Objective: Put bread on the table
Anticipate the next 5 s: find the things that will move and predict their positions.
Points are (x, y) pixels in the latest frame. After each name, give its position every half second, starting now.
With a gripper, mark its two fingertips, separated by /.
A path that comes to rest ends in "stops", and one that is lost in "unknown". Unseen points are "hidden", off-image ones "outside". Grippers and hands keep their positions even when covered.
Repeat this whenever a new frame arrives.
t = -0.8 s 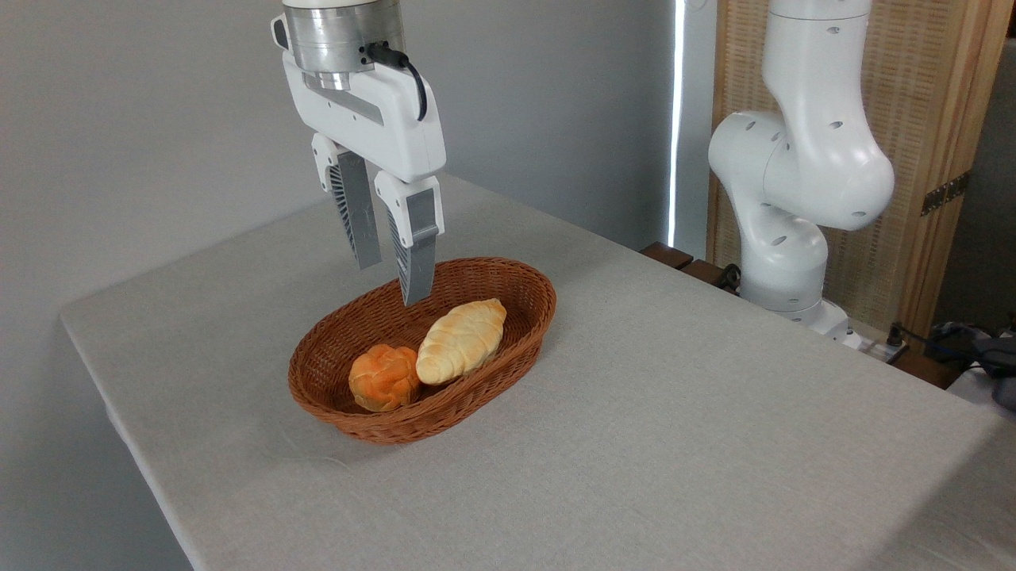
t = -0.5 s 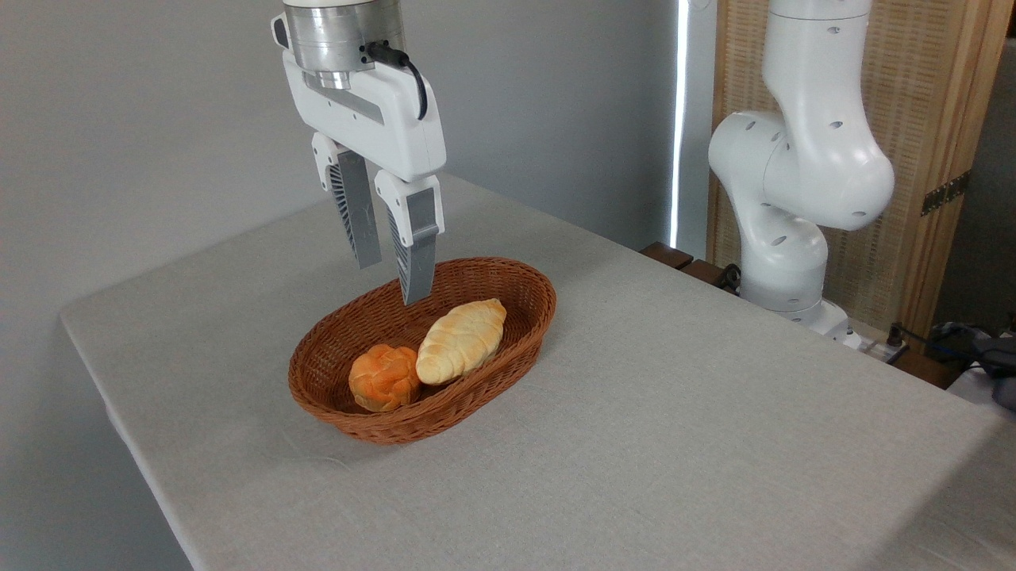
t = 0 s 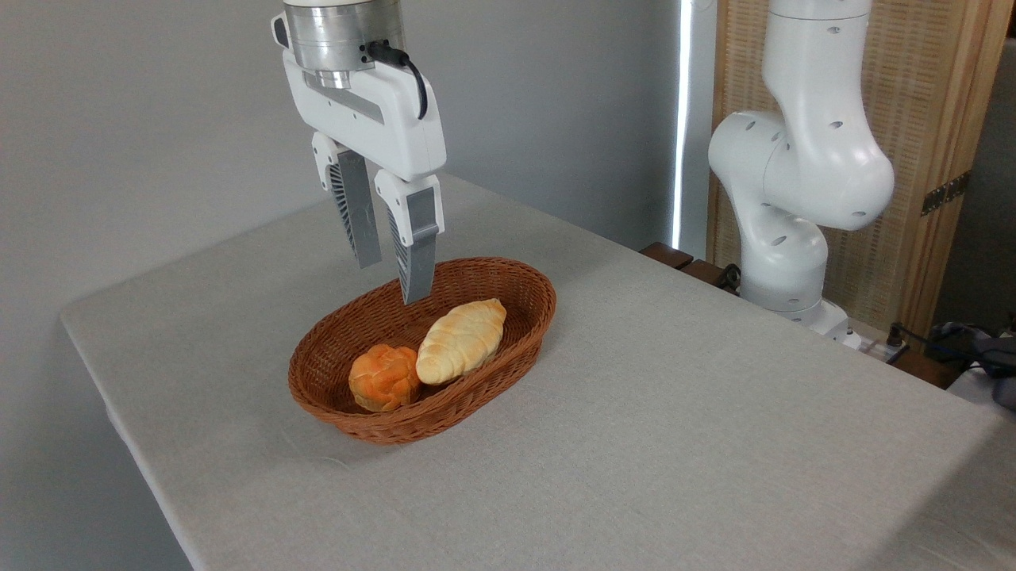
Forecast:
robot gripper: (368, 266)/(414, 303) (384, 274)/(429, 311) (414, 266)/(457, 305) (419, 290)/(463, 325) (427, 308)/(472, 341) (439, 316)/(477, 352) (452, 324)/(482, 363) (462, 330)/(484, 371) (459, 328)/(485, 367) (458, 327)/(483, 360) (464, 318)/(483, 343)

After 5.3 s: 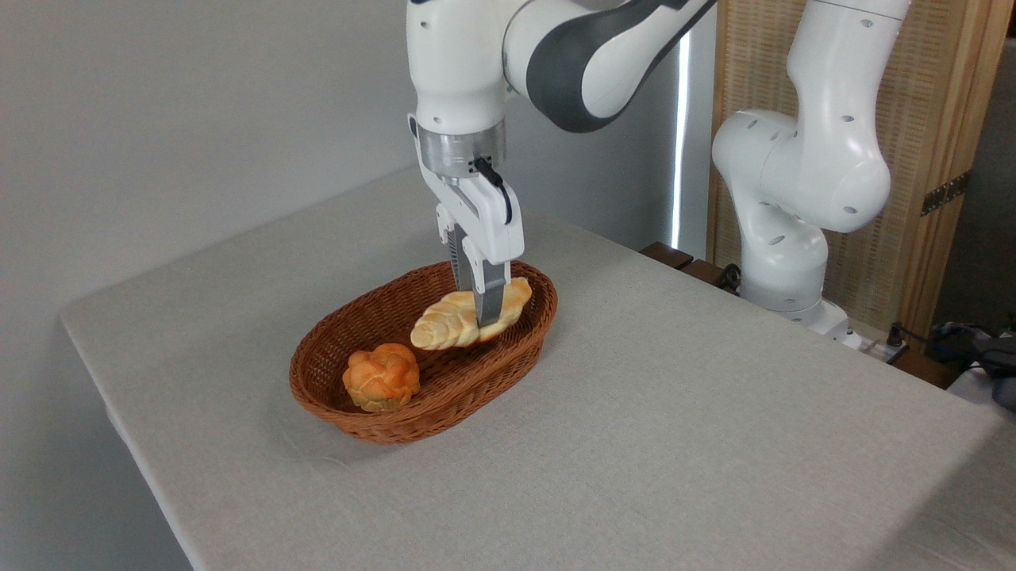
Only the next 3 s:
long pale bread roll: (470, 314) (478, 383) (484, 445) (484, 481) stops
robot gripper: (468, 303)/(487, 327) (472, 366)/(502, 395) (474, 420)/(516, 456) (470, 443)/(522, 493) (438, 428)/(497, 474) (377, 317)/(432, 359) (360, 288)/(409, 326)

